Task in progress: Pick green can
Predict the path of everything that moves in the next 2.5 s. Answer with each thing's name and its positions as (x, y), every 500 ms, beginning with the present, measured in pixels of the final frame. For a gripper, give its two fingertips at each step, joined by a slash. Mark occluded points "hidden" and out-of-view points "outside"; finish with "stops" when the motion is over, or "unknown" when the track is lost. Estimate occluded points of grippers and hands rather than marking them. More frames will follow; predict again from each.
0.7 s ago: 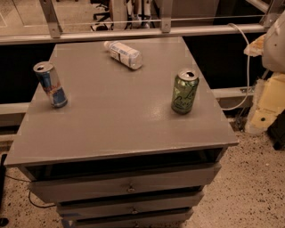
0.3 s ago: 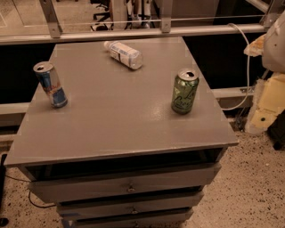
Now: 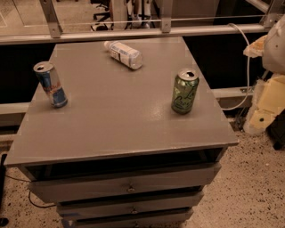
robot gripper: (249, 131)/(244, 53) (226, 132)/(227, 63) (205, 123)/(214, 64) (188, 111)/(202, 65) (178, 102)/(190, 72) (172, 96)/(183, 77)

